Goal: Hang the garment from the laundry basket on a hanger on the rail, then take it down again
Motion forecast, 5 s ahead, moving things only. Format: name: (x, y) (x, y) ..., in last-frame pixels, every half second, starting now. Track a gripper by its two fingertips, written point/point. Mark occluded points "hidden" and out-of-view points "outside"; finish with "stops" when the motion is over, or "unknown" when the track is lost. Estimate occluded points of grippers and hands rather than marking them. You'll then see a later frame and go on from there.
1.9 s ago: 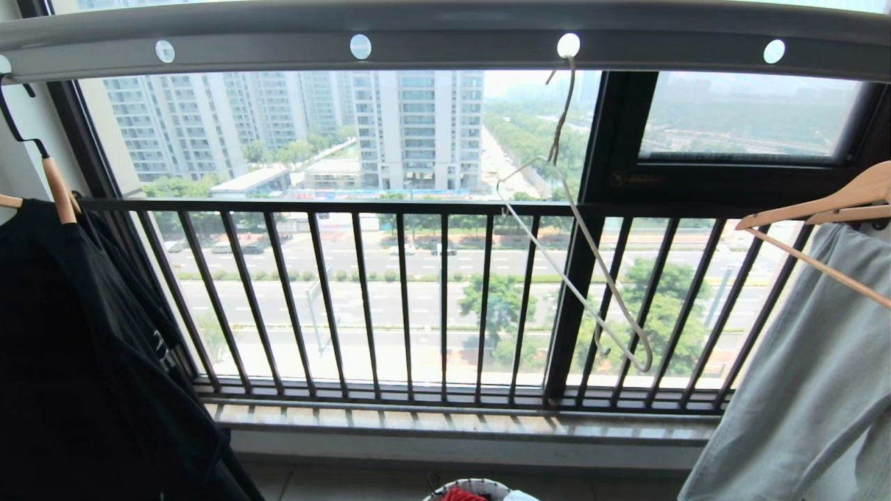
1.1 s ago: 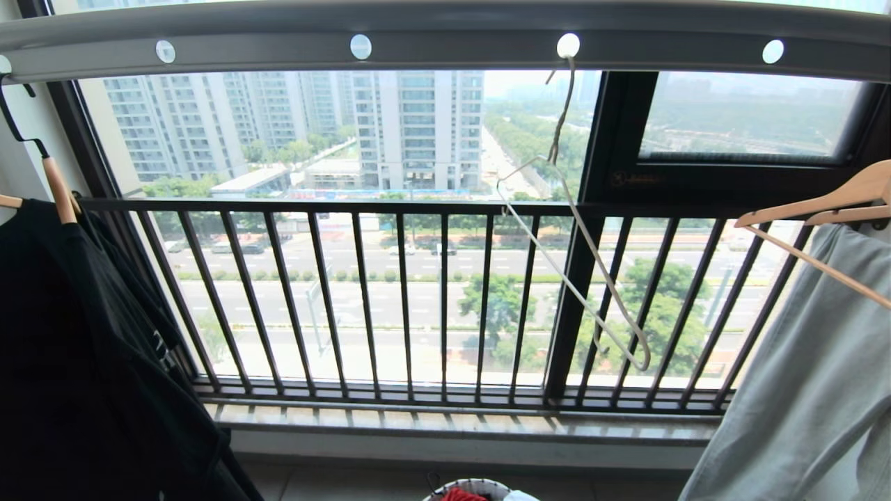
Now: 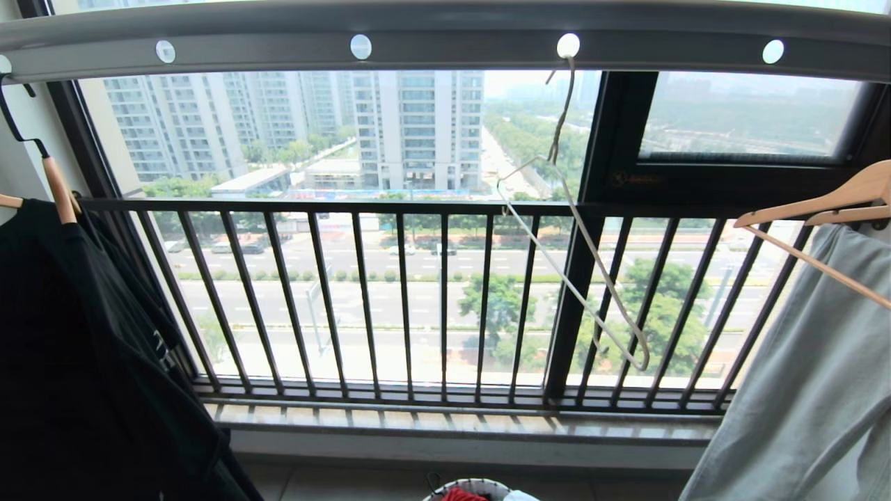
beige wire hanger: (574, 225) (574, 225) (574, 225) (574, 225) (574, 225) (565, 223) (570, 212) (591, 202) (622, 193) (652, 184) (672, 233)
robot's right gripper: outside (882, 271)/(884, 270) (739, 203)/(763, 202) (602, 222)/(661, 213) (543, 228)/(617, 214) (527, 240)/(598, 216) (551, 229)/(587, 216) (567, 213)/(571, 211) (575, 216)/(579, 215) (607, 190)/(611, 188) (714, 238)/(718, 236)

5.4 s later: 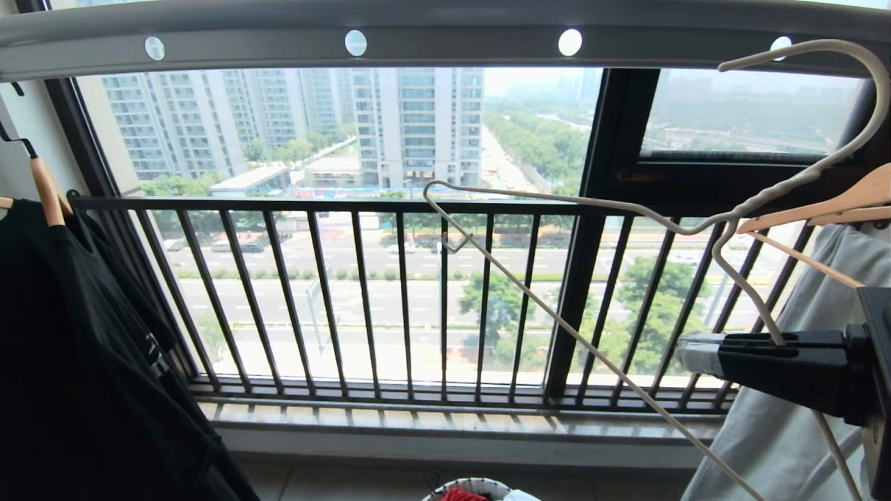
beige wire hanger: (682, 295) (614, 306) (586, 323) (597, 317) (606, 312) (610, 310) (620, 305) (628, 293) (633, 284) stops
red printed T-shirt: (461, 497) (461, 497) (461, 497) (461, 495) (461, 494) (459, 492) (456, 488) (454, 481) (452, 475) (451, 467) (451, 456)
robot's right gripper: (681, 343)/(683, 339) (611, 347)/(613, 343) (593, 357)/(596, 354) (600, 353)/(602, 350) (608, 350)/(610, 347) (612, 348)/(614, 344) (619, 343)/(622, 339) (625, 339)/(627, 336) (623, 326)/(625, 323) stops

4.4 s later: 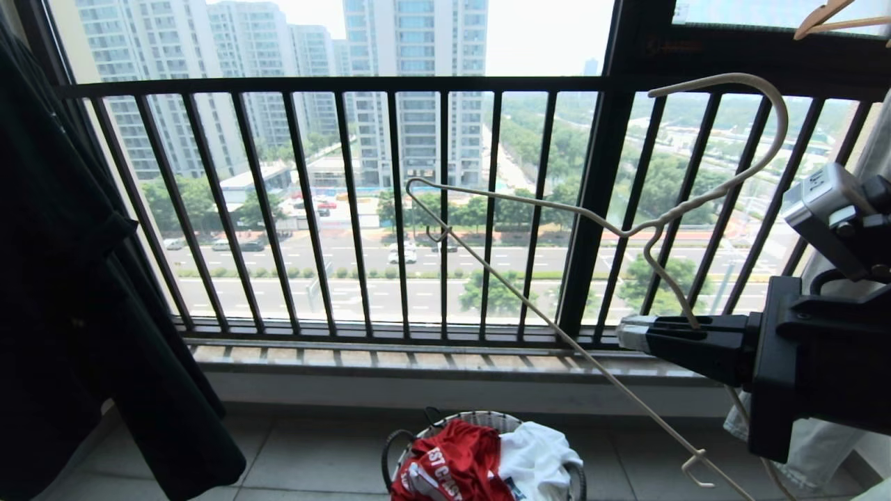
beige wire hanger: (635, 284) (635, 284) (640, 280) (645, 275) (657, 263) (680, 244) (685, 240) (685, 242) (700, 230) (718, 215) (729, 205)
red printed T-shirt: (451, 469) (451, 457) (451, 454) (451, 451) (451, 451) (451, 451) (451, 448) (451, 443) (451, 436) (451, 427) (452, 419)
robot's right gripper: (623, 328)/(626, 325) (623, 329)/(626, 325) (625, 327)/(628, 323) (629, 323)/(632, 320) (639, 309)/(641, 306) (659, 288)/(662, 285) (671, 275)/(674, 272) (668, 281)/(671, 278) (675, 277)/(678, 274) (702, 259)/(705, 256) (712, 255)/(715, 252)

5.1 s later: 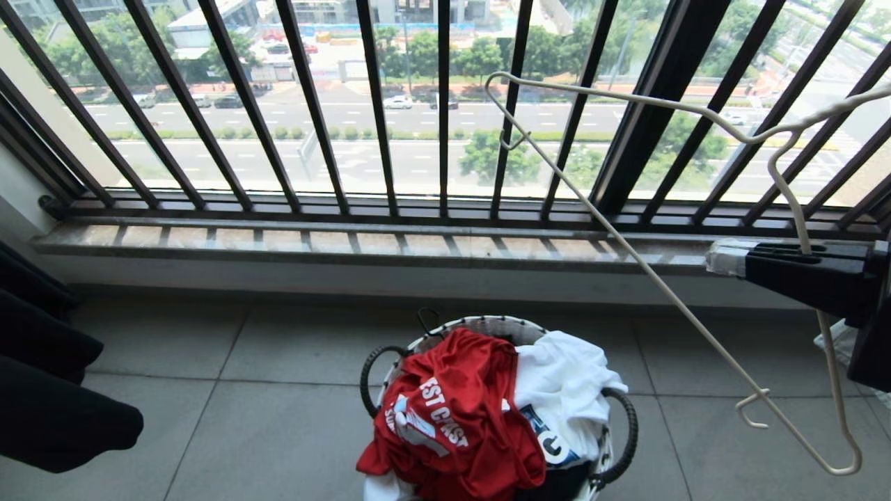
beige wire hanger: (729, 205) (724, 210) (706, 223) (727, 204) (772, 173) (795, 160) (774, 175) (767, 178) (766, 178) (762, 180) (757, 182)
robot's left gripper: outside outside outside outside outside (141, 379)/(144, 380) (365, 343)/(367, 344) (430, 363)/(432, 364) (429, 365)/(442, 370) (418, 362)/(460, 379) (416, 384)/(448, 402)
robot's right gripper: (714, 255)/(716, 252) (706, 260)/(709, 257) (686, 270)/(689, 267) (707, 254)/(710, 251) (758, 231)/(760, 228) (785, 217)/(788, 214) (755, 226)/(758, 224) (751, 224)/(754, 222) (748, 224)/(751, 222) (741, 226)/(745, 224) (740, 227)/(743, 224)

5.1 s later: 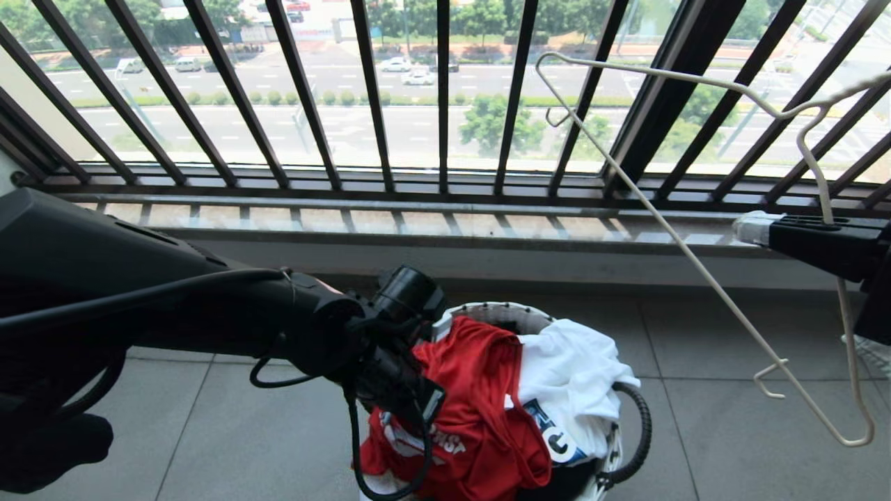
beige wire hanger: (757, 182) (758, 182) (762, 178) (764, 177) (763, 177) (760, 178) (769, 172) (779, 166) (789, 159) stops
red printed T-shirt: (452, 413) (436, 438) (416, 449) (421, 448) (422, 443) (422, 440) (421, 441) (416, 445) (412, 449) stops
robot's left gripper: (413, 398)/(439, 414) (378, 464)/(379, 467) (358, 491)/(359, 494) (366, 464)/(378, 482) (356, 424)/(393, 471) (379, 407)/(409, 436) (430, 375)/(432, 377) (439, 349)/(463, 375) (411, 372)/(444, 423) (352, 409)/(385, 478) (370, 383)/(414, 446)
robot's right gripper: (741, 226)/(744, 224) (741, 226)/(744, 223) (745, 222)/(748, 220) (748, 220)/(751, 218) (748, 220)/(751, 218) (744, 221)/(748, 219) (750, 216)/(753, 214) (751, 216)/(754, 214) (775, 201)/(778, 199) (781, 198)/(785, 196) (781, 198)/(785, 196)

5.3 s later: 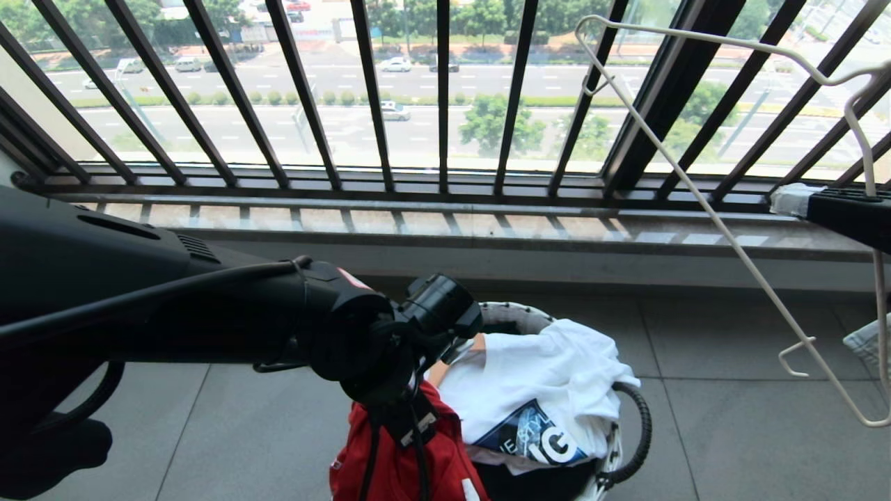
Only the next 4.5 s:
beige wire hanger: (795, 156) (792, 159) (791, 160) (791, 160) (792, 159) (796, 156) (806, 148) (830, 130) (826, 132) (817, 138)
red printed T-shirt: (408, 451) (408, 449) (406, 445) (406, 444) (410, 441) (416, 427) (425, 402) (440, 365) (440, 412) (443, 415)
robot's left gripper: (381, 373)/(426, 435) (404, 367)/(449, 427) (420, 367)/(463, 426) (425, 371)/(467, 428) (423, 376)/(443, 401) (405, 331)/(408, 334) (453, 275)/(457, 278) (501, 188)/(506, 190) (456, 335)/(460, 339) (410, 381)/(413, 385)
robot's right gripper: (780, 198)/(784, 197) (776, 201)/(780, 199) (775, 202)/(778, 201) (775, 202)/(779, 200) (776, 201)/(779, 199) (779, 200)/(782, 198) (793, 190)/(797, 188) (820, 173)/(824, 171) (815, 176)/(819, 175) (805, 182)/(809, 180)

